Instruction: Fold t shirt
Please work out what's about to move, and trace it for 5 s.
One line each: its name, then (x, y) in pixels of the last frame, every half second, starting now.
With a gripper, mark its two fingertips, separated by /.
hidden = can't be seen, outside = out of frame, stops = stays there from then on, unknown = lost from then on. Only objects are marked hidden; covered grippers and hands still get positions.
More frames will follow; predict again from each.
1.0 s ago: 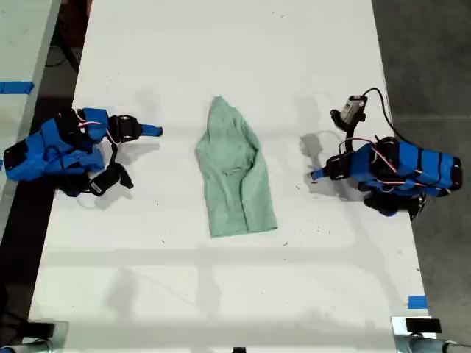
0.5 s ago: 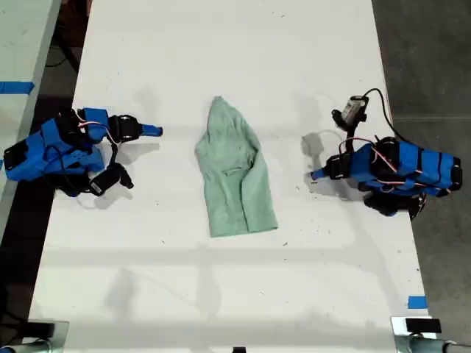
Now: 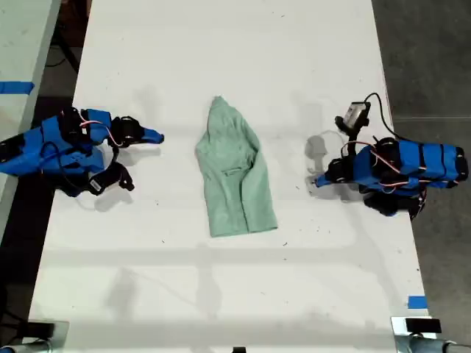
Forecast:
mint green shirt: (235, 174) (235, 174) (232, 178) (229, 182) (228, 154) (237, 152) stops
robot's left gripper: (160, 143)/(160, 143) (200, 195)/(210, 197) (212, 224)/(221, 227) (208, 230)/(208, 230) (198, 163)/(198, 163) (164, 69)/(176, 64) (151, 116)/(151, 116) (162, 168)/(163, 168) stops
robot's right gripper: (323, 183)/(322, 183) (292, 198)/(291, 198) (276, 210)/(263, 217) (257, 230)/(256, 231) (250, 164)/(248, 164) (302, 82)/(296, 82) (331, 143)/(331, 143) (321, 196)/(316, 200) (319, 194)/(316, 198) (318, 185)/(316, 187) (318, 185)/(316, 187)

